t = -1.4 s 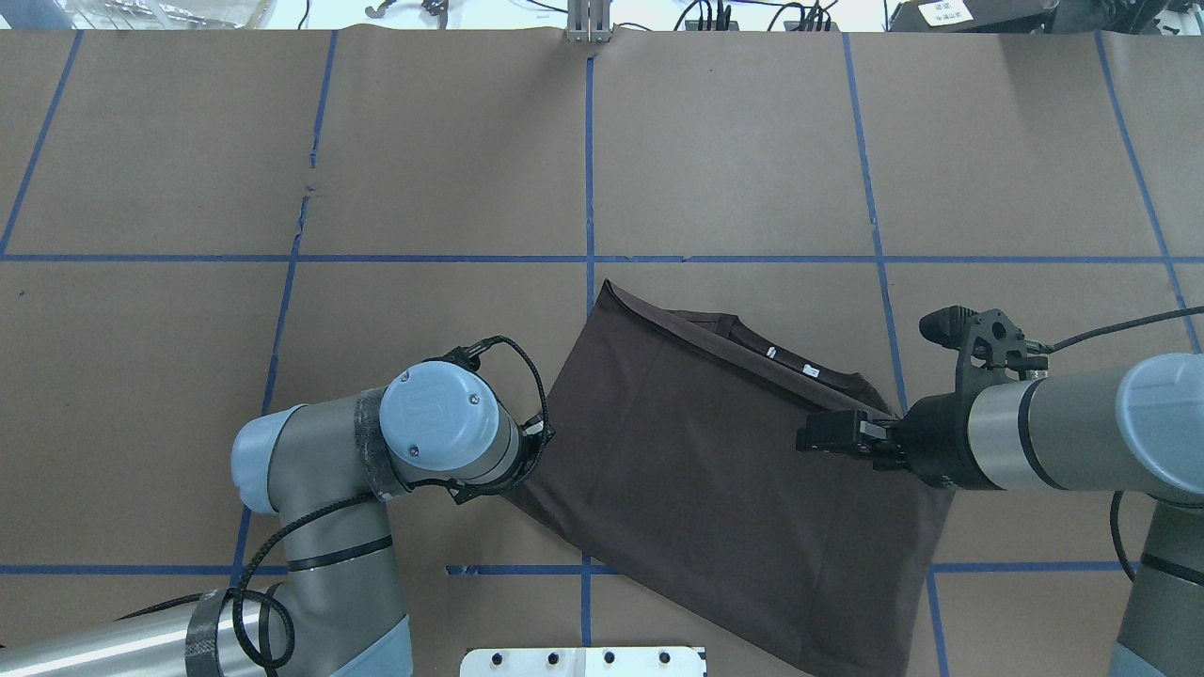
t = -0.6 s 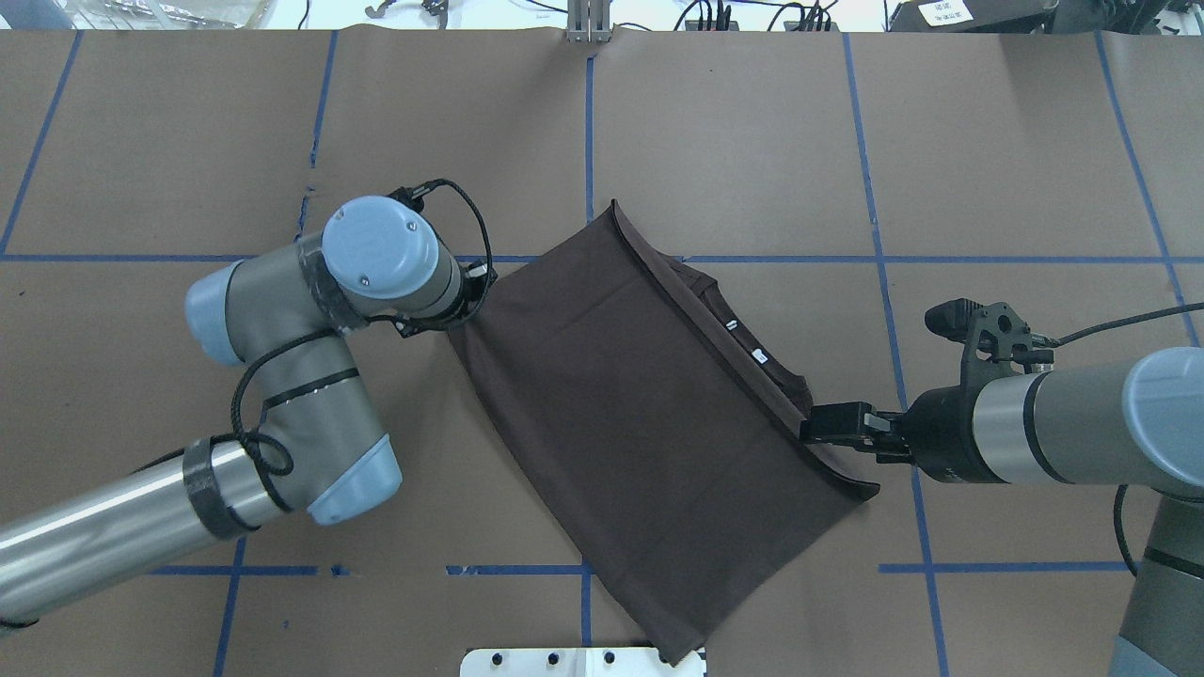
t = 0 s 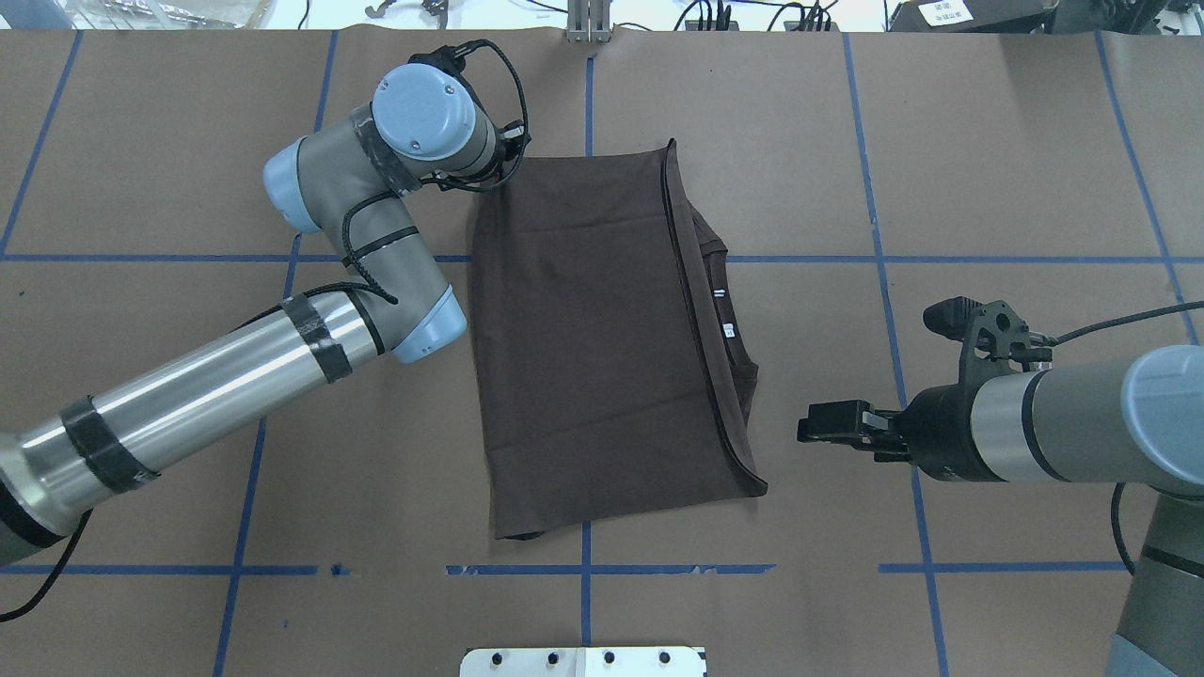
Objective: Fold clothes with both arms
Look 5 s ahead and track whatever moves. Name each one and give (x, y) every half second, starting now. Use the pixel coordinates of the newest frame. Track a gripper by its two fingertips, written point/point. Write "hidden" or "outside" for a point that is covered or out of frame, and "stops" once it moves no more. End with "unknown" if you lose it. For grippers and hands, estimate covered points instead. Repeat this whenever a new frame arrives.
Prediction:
robot's left gripper: (493, 168)/(494, 167) (500, 134)/(510, 128) (432, 125)/(488, 108) (341, 155)/(412, 142) (297, 211)/(380, 199) (311, 240)/(394, 226) (322, 256)/(405, 240) (330, 263)/(413, 246) (337, 265)/(420, 247) (396, 365)/(475, 337) (457, 504)/(529, 464)
robot's right gripper: (802, 431)/(872, 449) (802, 423)/(872, 441) (799, 398)/(868, 418) (723, 375)/(799, 397) (684, 398)/(759, 407) (688, 433)/(761, 436) (707, 456)/(779, 458) (735, 442)/(806, 444) (768, 410)/(840, 411) (733, 373)/(807, 375) (710, 366)/(786, 371)

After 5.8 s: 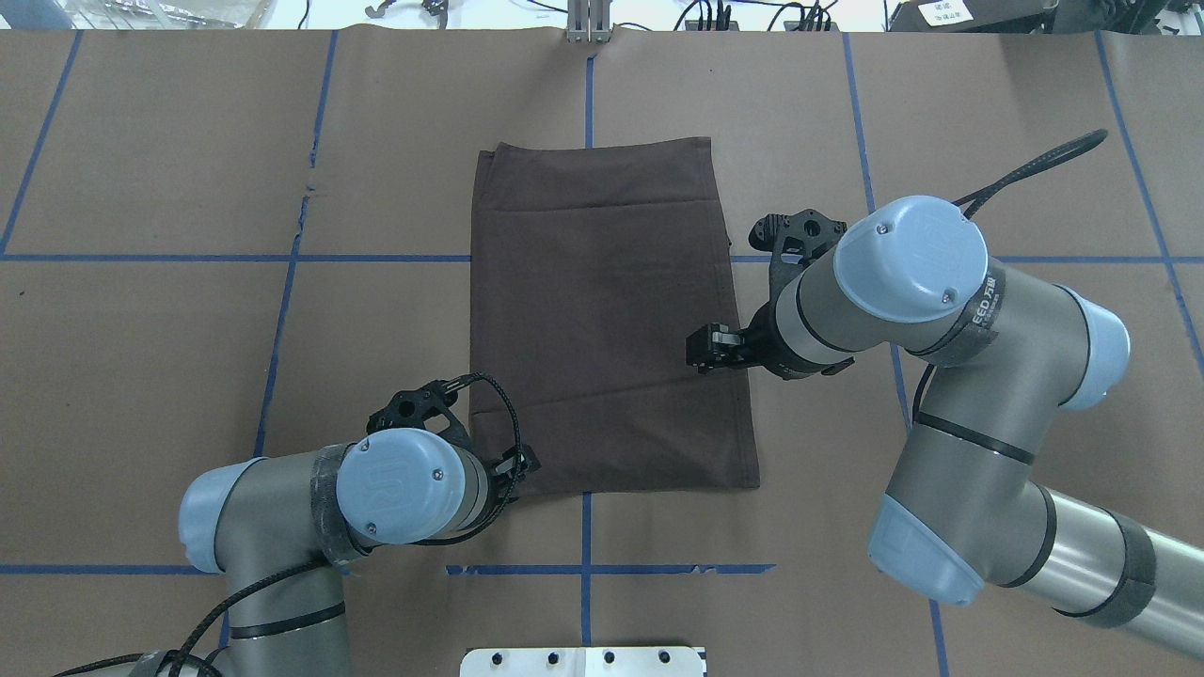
robot's left gripper: (451, 511)/(516, 474) (451, 509)/(511, 475) (467, 502)/(506, 480) (493, 488)/(495, 487) (491, 470)/(494, 468) (488, 458)/(490, 457) stops
robot's right gripper: (705, 366)/(781, 371) (705, 365)/(781, 370) (705, 365)/(781, 370) (707, 361)/(783, 367) (697, 381)/(773, 395) (671, 427)/(739, 462) (681, 443)/(744, 479) (687, 444)/(749, 480) (690, 445)/(747, 479) (690, 449)/(736, 476) (698, 449)/(700, 450)

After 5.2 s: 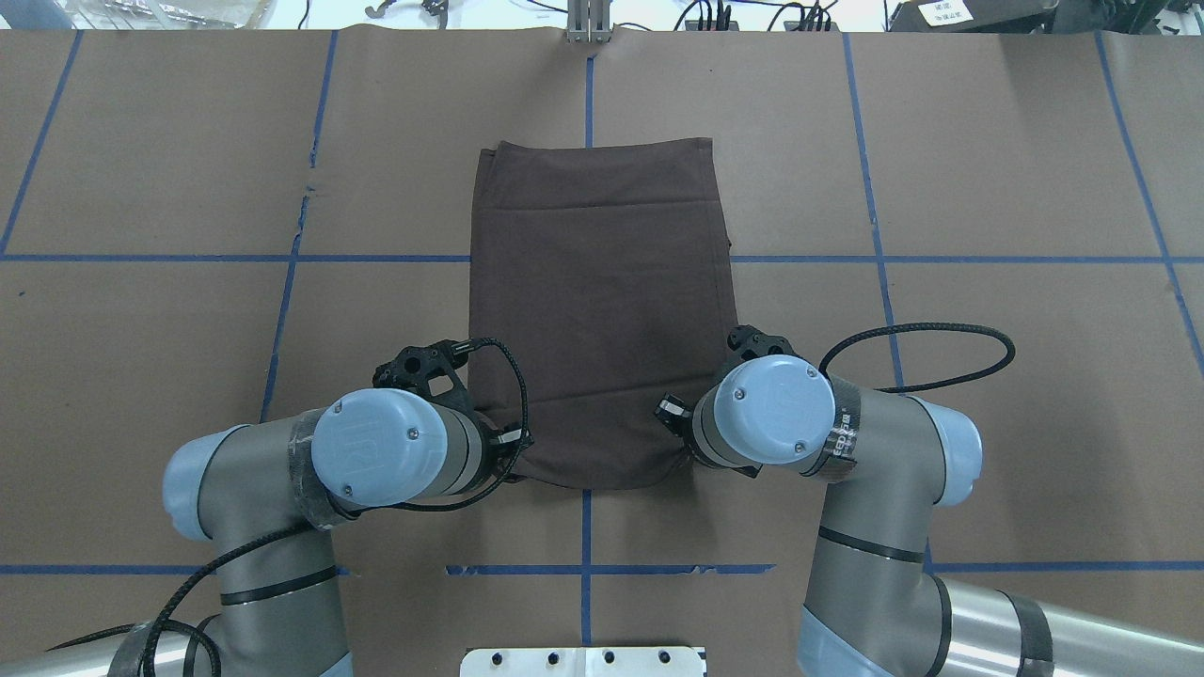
dark brown t-shirt: (604, 316) (601, 350) (591, 404) (585, 407) (585, 361) (587, 336) (591, 325) stops
robot's left gripper: (492, 457)/(494, 456) (478, 469)/(480, 468) (455, 586)/(458, 585) (472, 563)/(475, 562) (456, 349)/(458, 348) (428, 219)/(456, 207) (377, 180)/(439, 159) (222, 152)/(293, 146) outside outside outside
robot's right gripper: (694, 441)/(696, 442) (689, 461)/(692, 462) (692, 531)/(695, 533) (680, 483)/(683, 485) (676, 328)/(679, 330) (671, 234)/(681, 242) (700, 172)/(745, 206) (850, 113)/(914, 136) (1158, 125)/outside outside outside

